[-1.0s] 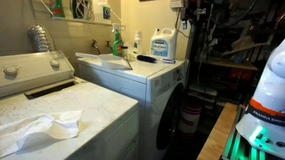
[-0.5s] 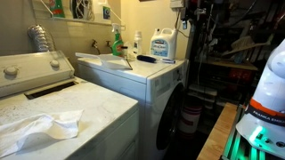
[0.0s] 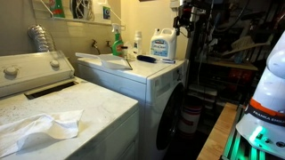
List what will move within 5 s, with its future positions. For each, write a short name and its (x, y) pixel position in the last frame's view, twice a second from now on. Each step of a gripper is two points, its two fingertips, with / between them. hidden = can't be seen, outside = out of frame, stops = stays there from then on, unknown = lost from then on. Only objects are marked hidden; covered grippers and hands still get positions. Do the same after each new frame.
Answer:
dark blue hand brush: (155, 60) (155, 60) (155, 60) (155, 60) (155, 60) (155, 60) (154, 60) (153, 60) (152, 61) (150, 62) (148, 63)
gripper: (189, 38)/(179, 36) (178, 45)/(169, 44) (165, 48)/(163, 48) (163, 49)/(163, 49) (161, 56)/(161, 56) (159, 57)/(159, 57) (156, 59)/(156, 59) (152, 60)/(152, 60) (157, 61)/(157, 61) (157, 63)/(157, 63) (151, 64)/(151, 64)

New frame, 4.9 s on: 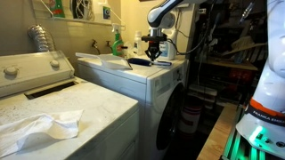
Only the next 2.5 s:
gripper: (153, 64)/(153, 64) (150, 65)/(150, 65) (153, 62)/(152, 62) (165, 51)/(157, 51) (173, 44)/(162, 45) (176, 42)/(168, 43)

